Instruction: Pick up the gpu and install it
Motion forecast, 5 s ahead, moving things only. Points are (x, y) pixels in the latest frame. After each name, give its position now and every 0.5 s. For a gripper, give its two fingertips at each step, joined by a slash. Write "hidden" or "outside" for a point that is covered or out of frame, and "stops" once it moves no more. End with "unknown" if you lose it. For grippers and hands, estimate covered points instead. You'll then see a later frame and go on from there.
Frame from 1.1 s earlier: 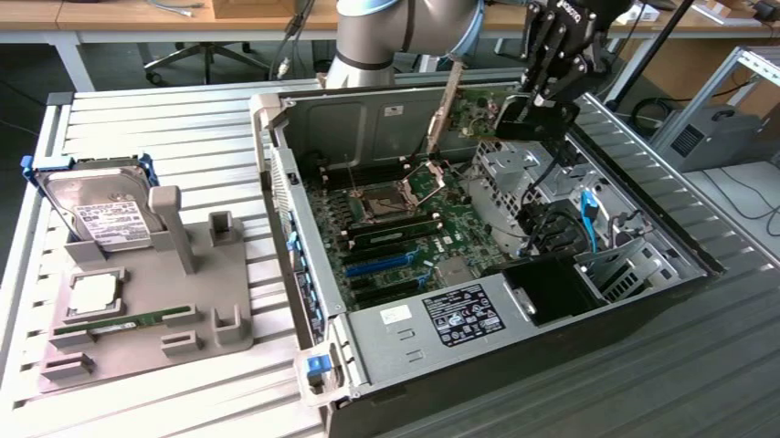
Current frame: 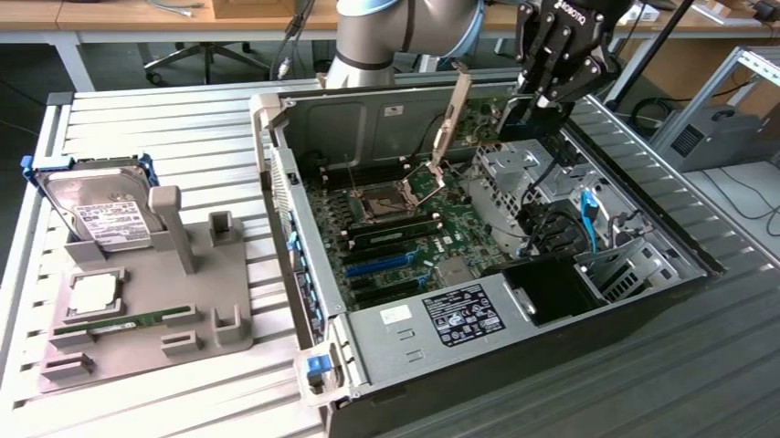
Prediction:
green graphics card: (505, 116) (498, 117) (492, 118) (485, 120) (479, 121) (472, 122) (465, 123) (459, 123) (455, 124) (450, 124) (445, 125)
gripper: (523, 104)/(531, 114) (522, 104)/(530, 114) (518, 105)/(526, 115) (511, 106)/(519, 116) (503, 107)/(511, 117) (494, 108)/(502, 118) (487, 108)/(495, 119) (483, 109)/(490, 119) (477, 109)/(484, 120) (472, 109)/(479, 120) (468, 110)/(475, 121)

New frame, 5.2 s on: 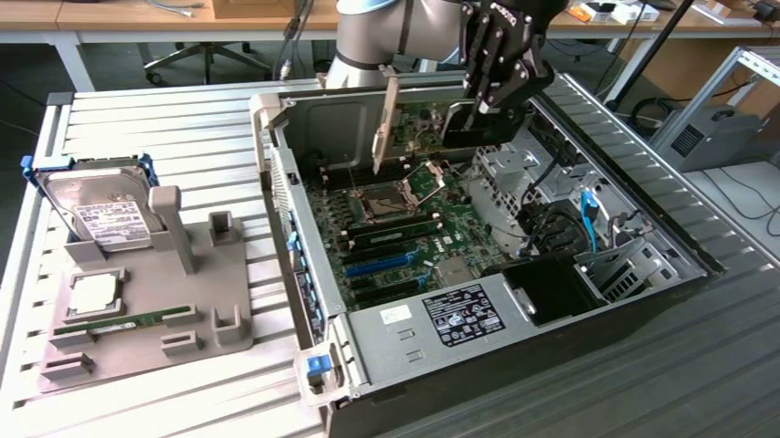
green graphics card: (444, 125) (440, 133) (437, 141) (434, 148) (430, 156) (428, 162) (426, 166) (425, 170) stops
gripper: (468, 110)/(475, 121) (463, 118)/(470, 129) (459, 125)/(465, 136) (454, 135)/(460, 146) (451, 141)/(457, 152) (448, 147)/(454, 158) (446, 152)/(452, 163) (445, 157)/(450, 167) stops

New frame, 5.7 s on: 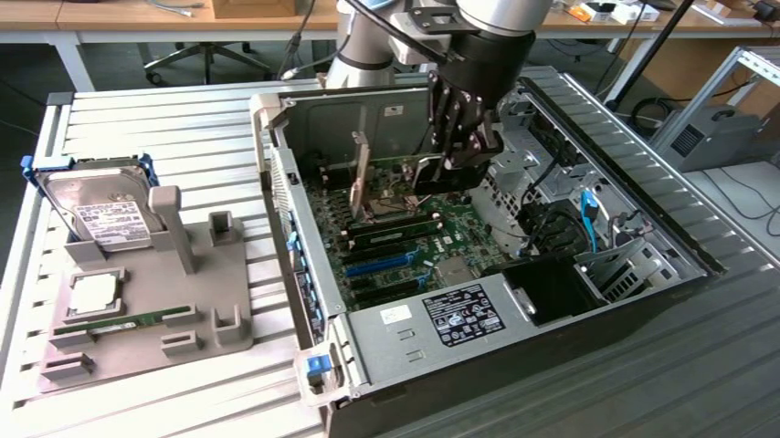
green graphics card: (417, 176) (415, 179) (413, 182) (413, 183) (416, 188) (417, 190) (415, 193) (413, 197) (411, 201) (408, 206) (405, 208)
gripper: (437, 162)/(443, 173) (435, 166)/(440, 177) (433, 169)/(438, 180) (433, 170)/(438, 181) (437, 177)/(442, 188) (437, 177)/(442, 189) (436, 178)/(441, 190) (434, 184)/(439, 196) (432, 190)/(437, 201) (428, 194)/(434, 205) (426, 196)/(431, 207)

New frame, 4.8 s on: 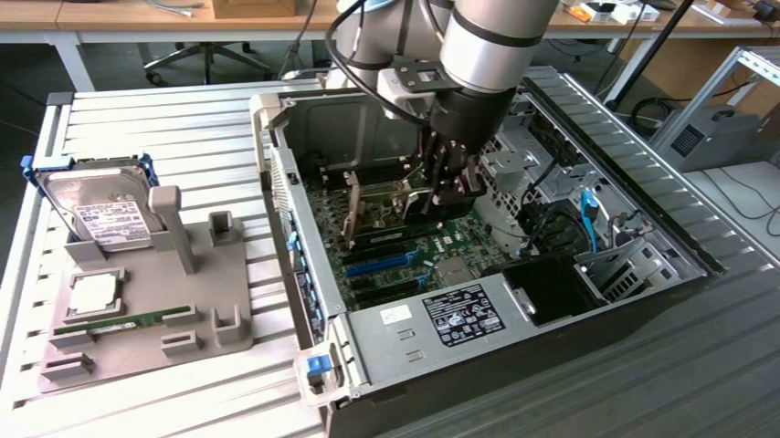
green graphics card: (406, 207) (404, 210) (403, 213) (401, 215) (399, 218) (398, 221) (396, 224) (393, 225) (392, 227) (391, 230) (387, 232)
gripper: (427, 195)/(432, 207) (424, 198)/(428, 210) (422, 200)/(427, 211) (422, 202)/(427, 214) (421, 206)/(426, 217) (419, 209)/(424, 220) (418, 212)/(423, 223) (417, 213)/(421, 225) (414, 214)/(418, 225) (414, 219)/(419, 231) (410, 220)/(414, 232)

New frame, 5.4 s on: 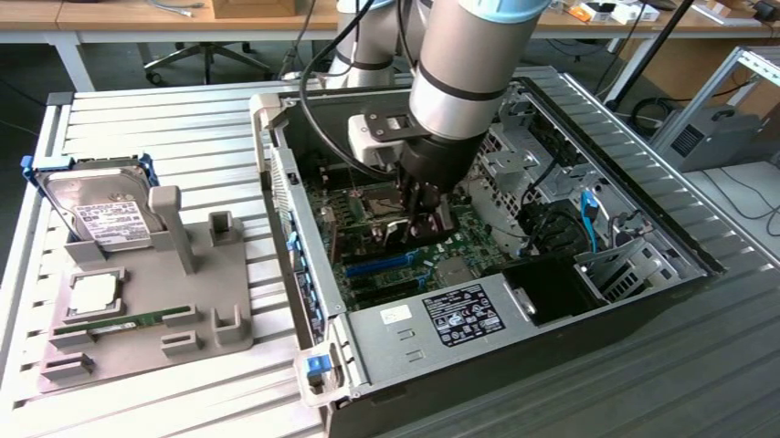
gripper: (407, 223)/(411, 235) (406, 224)/(411, 236) (405, 227)/(409, 239) (403, 228)/(407, 240) (401, 229)/(405, 240) (400, 229)/(404, 241) (399, 229)/(403, 241) stops

